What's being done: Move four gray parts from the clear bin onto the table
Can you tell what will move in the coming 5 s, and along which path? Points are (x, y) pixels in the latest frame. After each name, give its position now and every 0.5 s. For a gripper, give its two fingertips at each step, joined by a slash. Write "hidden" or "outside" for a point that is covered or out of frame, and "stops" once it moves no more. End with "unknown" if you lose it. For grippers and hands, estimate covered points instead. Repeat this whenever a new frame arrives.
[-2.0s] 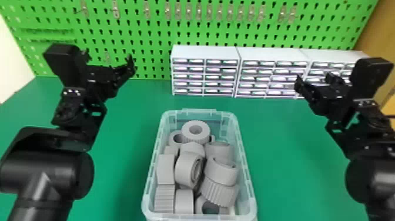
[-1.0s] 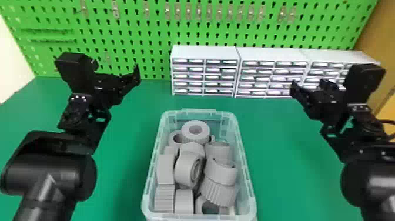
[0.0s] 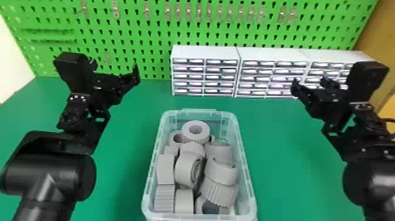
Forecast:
robot's left gripper: (100, 60)/(138, 65) (100, 60)/(138, 64) (97, 61)/(135, 65) (96, 60)/(134, 65) (95, 63)/(133, 67) (96, 64)/(133, 69) (97, 67)/(134, 72) stops
robot's right gripper: (296, 78)/(322, 77) (296, 77)/(322, 76) (282, 71)/(307, 69) (243, 74)/(266, 70) (220, 89)/(241, 83) (211, 106)/(231, 99) (208, 127)/(228, 120) stops

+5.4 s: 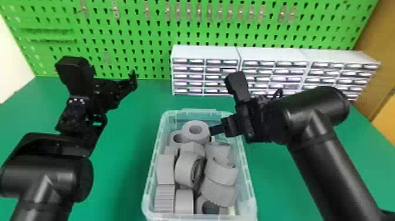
gray toothed gear: (196, 133) (196, 133) (195, 133) (195, 133) (197, 134) (204, 137) (203, 137) (200, 130) (199, 123) (207, 106) (245, 106)
gray smooth bearing ring: (221, 170) (221, 170) (221, 170) (221, 170) (222, 171) (224, 173) (223, 169) (221, 161) stops
robot's left gripper: (98, 67)/(135, 72) (100, 68)/(137, 73) (105, 69)/(141, 74) (108, 68)/(143, 74) (111, 70)/(146, 76) (111, 75)/(146, 81) (111, 76)/(146, 82) (112, 76)/(147, 82) (111, 78)/(146, 84) (109, 78)/(143, 84) (108, 78)/(143, 84)
robot's right gripper: (211, 129)/(230, 123) (213, 118)/(233, 114) (199, 123)/(218, 120) (199, 124)/(218, 122) (200, 129)/(218, 126) (205, 137)/(223, 134) (209, 134)/(218, 133) (205, 126)/(214, 124) (204, 118)/(212, 116) (211, 101)/(221, 98) (250, 98)/(261, 97)

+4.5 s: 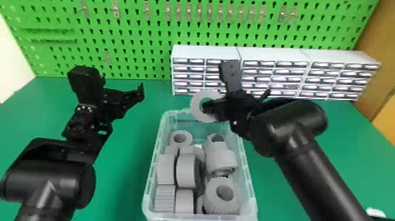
gray toothed gear: (207, 106) (245, 106) (276, 130) (287, 160) (296, 183) (295, 187) (291, 188) stops
robot's left gripper: (109, 78)/(143, 84) (108, 78)/(143, 84) (110, 79)/(144, 85) (114, 80)/(148, 86) (118, 81)/(151, 87) stops
robot's right gripper: (211, 101)/(221, 98) (250, 98)/(261, 97) (282, 128)/(293, 128) (301, 164)/(313, 164) (303, 185)/(314, 186) (303, 186)/(314, 187) (297, 185)/(319, 186) (298, 175)/(321, 176) (290, 147)/(312, 147) (265, 133)/(286, 130) (239, 133)/(258, 127)

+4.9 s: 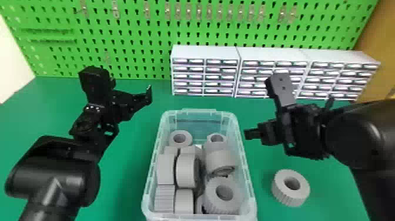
robot's left gripper: (119, 80)/(152, 88) (113, 77)/(146, 84) (98, 76)/(132, 82) (95, 78)/(129, 82) (96, 79)/(130, 82) (97, 81)/(131, 85) (98, 83)/(132, 87) (99, 82)/(132, 86) (99, 81)/(133, 85) stops
robot's right gripper: (246, 131)/(266, 126) (224, 138)/(242, 131) (211, 151)/(228, 142) (216, 153)/(233, 144) (225, 156)/(242, 146) (231, 154)/(248, 145) (226, 160)/(244, 150) (226, 159)/(244, 149) (228, 157)/(245, 147) (223, 157)/(240, 146) (223, 163)/(239, 152)

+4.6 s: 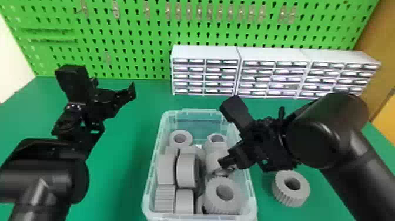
gray smooth bearing ring: (220, 164) (220, 163) (219, 162) (219, 162) (219, 162) (219, 162) (217, 158) (215, 153) stops
robot's right gripper: (221, 160)/(238, 149) (222, 164)/(238, 152) (216, 160)/(233, 149) (214, 157)/(230, 144) (216, 161)/(232, 149) (220, 165)/(236, 153) (224, 170)/(240, 159) (240, 135)/(257, 126) (236, 134)/(253, 126) (215, 145)/(231, 134) (215, 148)/(230, 137)

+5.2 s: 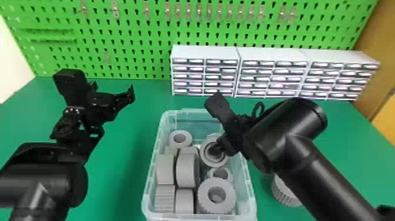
gray smooth bearing ring: (214, 152) (214, 152) (215, 152) (215, 152) (214, 151) (213, 149) (212, 143) (211, 137) (233, 126) (262, 115) (293, 134)
robot's right gripper: (214, 145)/(229, 134) (210, 147)/(224, 134) (215, 151)/(229, 138) (220, 148)/(234, 135) (215, 146)/(228, 133) (212, 141)/(218, 134) (212, 140)/(216, 135) (214, 132)/(219, 127) (223, 107)/(229, 102) (268, 108)/(275, 105) (301, 132)/(309, 130)

